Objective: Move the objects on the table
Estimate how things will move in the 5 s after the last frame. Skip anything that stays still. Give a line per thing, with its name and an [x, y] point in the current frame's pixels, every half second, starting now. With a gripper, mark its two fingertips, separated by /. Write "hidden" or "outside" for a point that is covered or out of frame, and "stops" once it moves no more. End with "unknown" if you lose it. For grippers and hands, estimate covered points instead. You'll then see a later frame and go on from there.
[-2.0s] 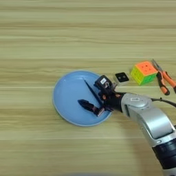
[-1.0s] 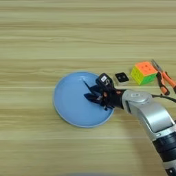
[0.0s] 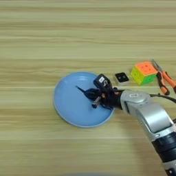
thin black pen: [94, 98] [102, 80] [108, 67] [110, 76] [110, 82] [109, 84] stops
round blue plate: [84, 99] [84, 99] [84, 99] [84, 99] [84, 99] [82, 101] [80, 102] stops
black robot gripper: [84, 94]/[85, 91] [94, 75]/[95, 73] [102, 62]/[103, 60] [103, 71]/[104, 68] [103, 77]/[105, 75] [101, 79]/[106, 75] [96, 73]/[106, 66] [88, 66]/[102, 51] [77, 76]/[91, 52] [73, 94]/[83, 67] [73, 111]/[78, 84]

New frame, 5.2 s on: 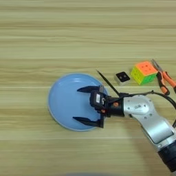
round blue plate: [79, 102] [79, 102] [79, 102] [83, 106] [87, 111] [88, 122] [89, 133] stops
black robot gripper: [73, 117]/[77, 90] [74, 115]/[76, 96] [75, 112]/[75, 102] [79, 123]/[79, 117] [84, 136]/[84, 134] [91, 149]/[90, 147] [97, 163]/[96, 160] [85, 136]/[84, 132] [72, 110]/[72, 104] [78, 69]/[83, 59] [107, 33]/[121, 20]

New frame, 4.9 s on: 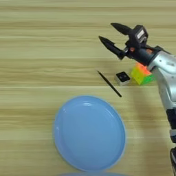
orange and black pliers: [165, 79] [165, 79] [165, 79] [165, 79] [165, 79] [165, 79] [165, 79] [164, 78] [171, 76] [175, 56] [159, 39]
black robot gripper: [99, 36]/[111, 24] [141, 19]/[164, 7] [157, 40]/[175, 30] [166, 73]/[175, 63] [159, 82]/[175, 71] [158, 89]/[175, 77] [157, 87]/[175, 78] [157, 86]/[174, 82] [164, 81]/[175, 76] [169, 63]/[175, 56] [152, 50]/[169, 43]

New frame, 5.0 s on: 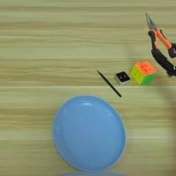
orange and black pliers: [159, 39] [132, 46] [107, 82] [108, 119] [96, 127] [94, 132] [93, 135] stops
black robot gripper: [152, 50]/[169, 43] [128, 62]/[143, 47] [111, 98]/[116, 77] [117, 136]/[114, 111] [107, 144]/[104, 119] [104, 149]/[101, 122] [103, 154]/[100, 123] [101, 152]/[98, 119] [91, 131]/[94, 99] [83, 121]/[90, 93] [78, 123]/[87, 99]

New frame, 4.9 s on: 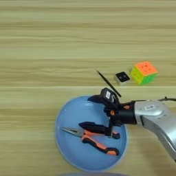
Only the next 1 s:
round blue plate: [91, 133] [91, 126] [89, 113]
orange and black pliers: [93, 137] [92, 131] [90, 118]
black robot gripper: [78, 124]/[87, 100] [77, 118]/[87, 96] [74, 105]/[87, 87]

